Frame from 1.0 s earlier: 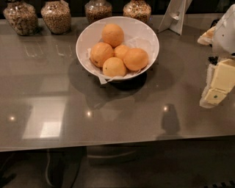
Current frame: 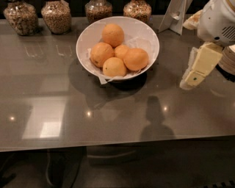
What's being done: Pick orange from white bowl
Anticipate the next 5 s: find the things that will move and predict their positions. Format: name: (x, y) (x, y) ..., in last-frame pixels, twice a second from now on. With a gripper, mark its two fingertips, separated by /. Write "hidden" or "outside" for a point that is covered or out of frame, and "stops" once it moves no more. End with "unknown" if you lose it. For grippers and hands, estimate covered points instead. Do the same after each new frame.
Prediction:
robot gripper: (184, 87)/(184, 25) (167, 78)/(171, 21) (149, 70)/(158, 18) (144, 70)/(154, 24) (138, 66)/(146, 35) (134, 64)/(140, 41) (131, 67)/(139, 40) (130, 68)/(138, 42) (128, 72)/(136, 46) (128, 72)/(136, 48) (128, 72)/(136, 49)

